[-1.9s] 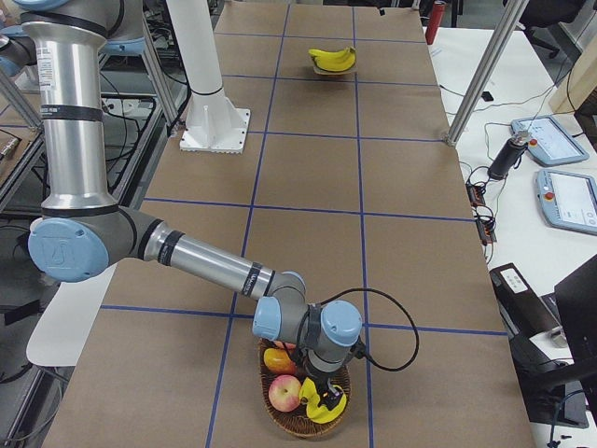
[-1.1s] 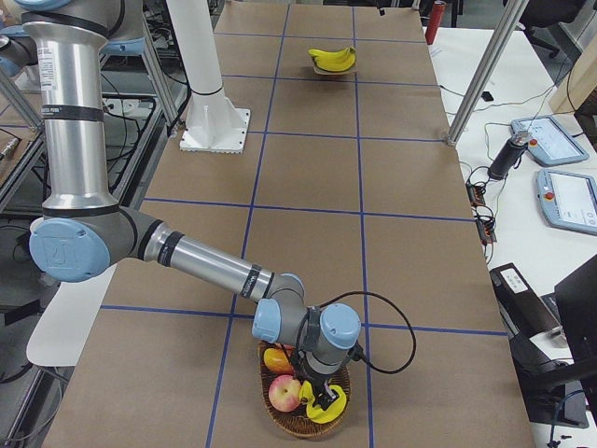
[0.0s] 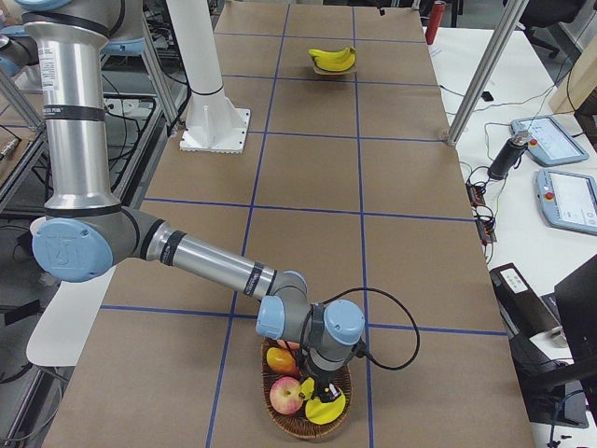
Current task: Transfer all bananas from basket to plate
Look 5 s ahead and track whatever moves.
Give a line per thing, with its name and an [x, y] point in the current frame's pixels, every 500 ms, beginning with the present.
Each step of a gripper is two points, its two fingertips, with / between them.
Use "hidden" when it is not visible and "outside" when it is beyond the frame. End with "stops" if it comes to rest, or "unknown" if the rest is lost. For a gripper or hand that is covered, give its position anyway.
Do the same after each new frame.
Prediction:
yellow banana: [319, 389] [337, 359] [355, 324] [375, 277] [394, 231] [390, 188] [385, 145] [370, 122] [360, 110] [358, 101] [357, 99]
robot's left gripper: [379, 9]/[382, 16] [379, 9]/[382, 16] [378, 11]/[381, 17] [377, 13]/[380, 19] [378, 20]/[380, 26] [379, 46]/[384, 50] [378, 61]/[384, 62] [366, 82]/[370, 79] [356, 91]/[361, 86] [355, 93]/[359, 87] [359, 95]/[363, 90]
robot's right gripper: [304, 382]/[315, 395] [315, 365]/[325, 379] [333, 330]/[342, 343] [353, 290]/[360, 303] [367, 223]/[370, 236] [376, 157]/[377, 169] [364, 125]/[364, 136] [347, 110]/[346, 120] [340, 100]/[339, 109] [337, 92]/[336, 102] [336, 87]/[335, 97]

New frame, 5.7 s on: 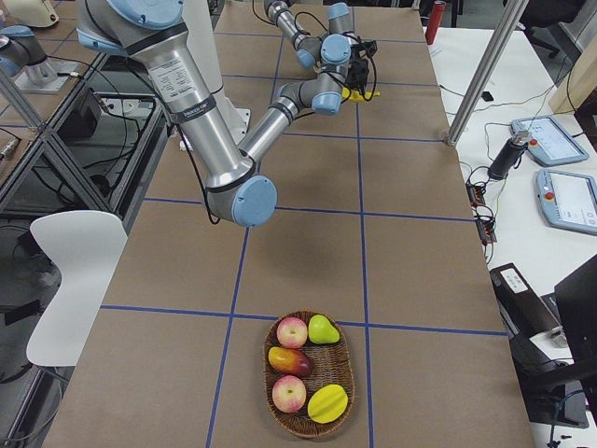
yellow banana: [355, 95] [355, 95] [355, 95] [354, 94] [350, 84] [346, 73] [344, 65] [344, 56] [342, 54] [339, 59] [336, 66]
robot's left gripper: [357, 101]/[362, 96] [357, 102]/[362, 98] [356, 105]/[360, 103] [356, 106]/[359, 104] [356, 104]/[359, 102] [351, 89]/[353, 88] [348, 71]/[348, 69] [350, 59]/[349, 58] [352, 60]/[351, 60] [349, 63]/[348, 64] [346, 65]/[344, 66]
robot's right gripper: [335, 87]/[335, 97] [335, 87]/[335, 97] [336, 86]/[336, 97] [338, 79]/[337, 103] [340, 79]/[339, 103] [354, 99]/[353, 124] [360, 127]/[362, 150] [359, 140]/[362, 163] stops

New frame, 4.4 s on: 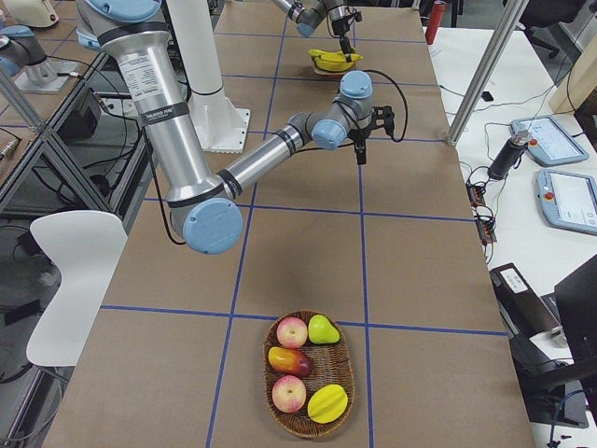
robot's left gripper: [350, 63]/[349, 63] [346, 65]/[344, 66] [345, 66]/[343, 67] [345, 63]/[341, 65] [350, 57]/[346, 59] [363, 41]/[358, 47] [370, 6]/[365, 17] outside outside outside outside/[340, 0]
robot's right gripper: [358, 141]/[361, 163] [358, 142]/[361, 164] [358, 142]/[361, 164] [358, 142]/[361, 164] [358, 146]/[361, 169] [365, 170]/[369, 195] [367, 226]/[376, 250] [354, 262]/[360, 291] [340, 276]/[339, 307] [330, 286]/[325, 317] [326, 286]/[319, 318]

